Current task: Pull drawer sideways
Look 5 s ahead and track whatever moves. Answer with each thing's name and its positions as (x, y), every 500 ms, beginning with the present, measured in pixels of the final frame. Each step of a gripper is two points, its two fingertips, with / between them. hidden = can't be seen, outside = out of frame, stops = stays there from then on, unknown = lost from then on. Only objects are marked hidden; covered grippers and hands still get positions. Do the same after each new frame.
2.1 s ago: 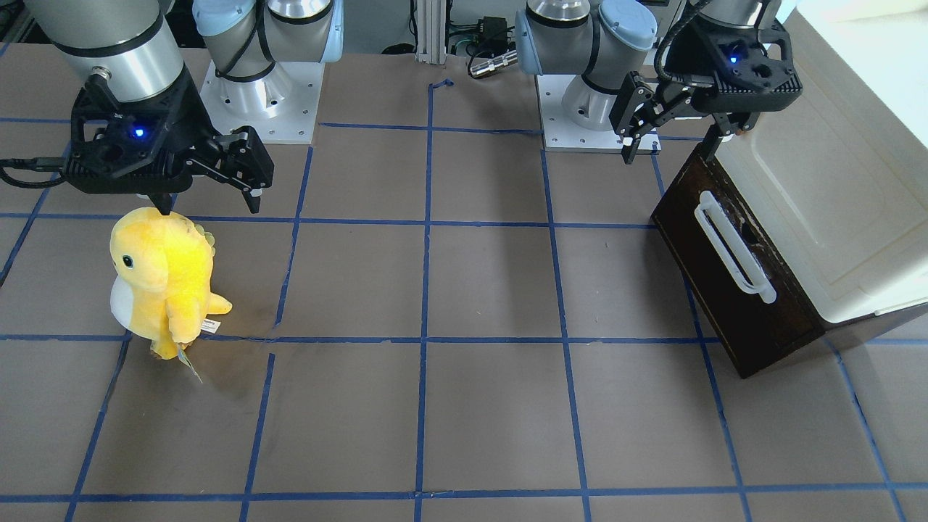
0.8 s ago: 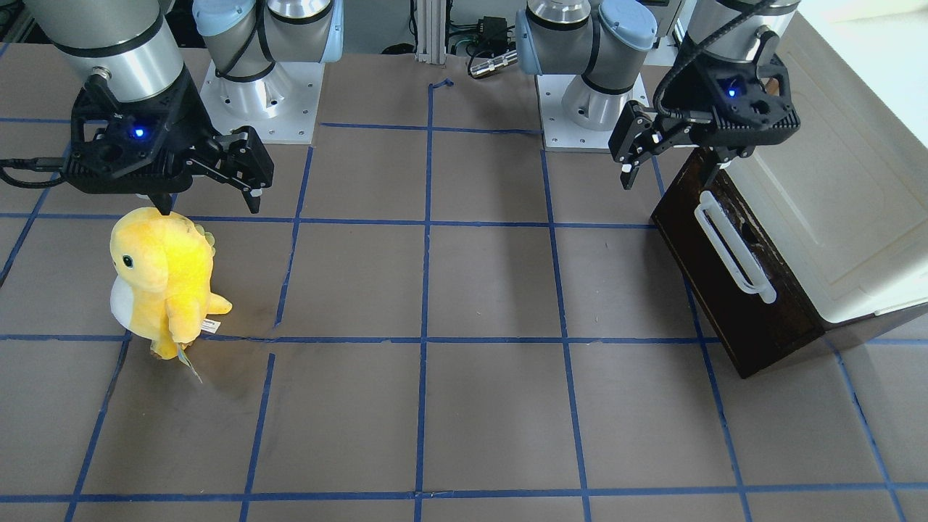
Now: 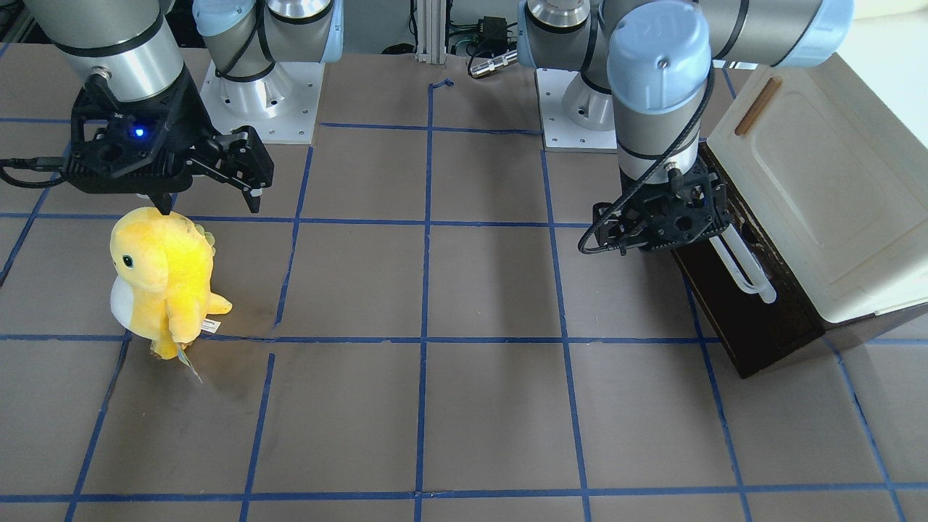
robot's left gripper: (691, 228)/(625, 248) (706, 225)/(647, 245) (712, 223)/(658, 240) (724, 230)/(675, 247) (725, 234)/(678, 253) (728, 236)/(682, 255) (734, 229)/(689, 249) (735, 226)/(692, 247) (744, 227)/(706, 245) (744, 229)/(712, 244) (740, 233)/(720, 242)

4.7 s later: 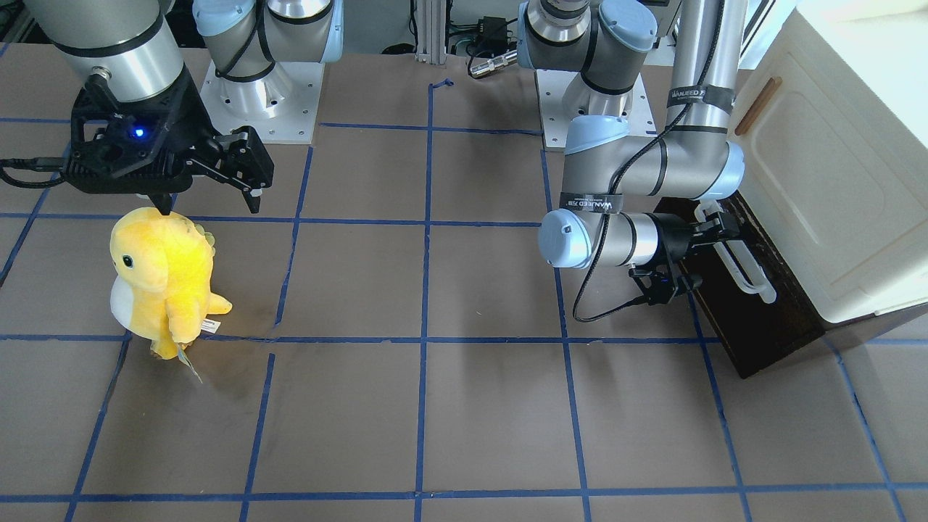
dark brown drawer with white handle: (783, 255) (783, 255) (783, 255) (779, 256) (775, 256) (770, 257) (753, 259) (735, 261) (725, 262) stops
robot's left gripper: (742, 231)/(717, 243) (738, 233)/(720, 242) (732, 236)/(720, 241) (732, 237)/(721, 242) (725, 240)/(715, 244) (711, 245)/(700, 250) (690, 248)/(680, 253) (669, 255)/(659, 259) (664, 255)/(652, 260) (677, 247)/(641, 262) (678, 255)/(634, 269)

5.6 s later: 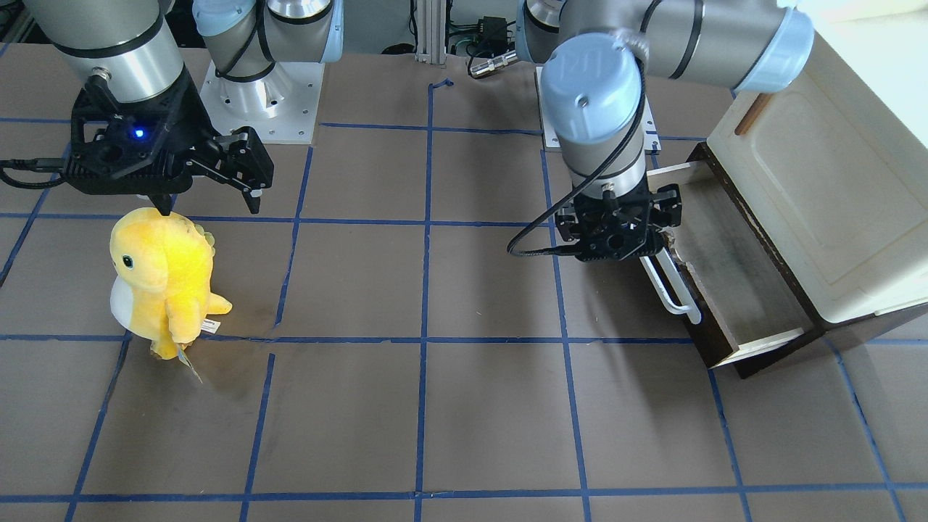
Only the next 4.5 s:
robot's left gripper: (653, 237)/(596, 245) (657, 196)/(591, 203) (665, 170)/(596, 177) (671, 168)/(603, 176) stops

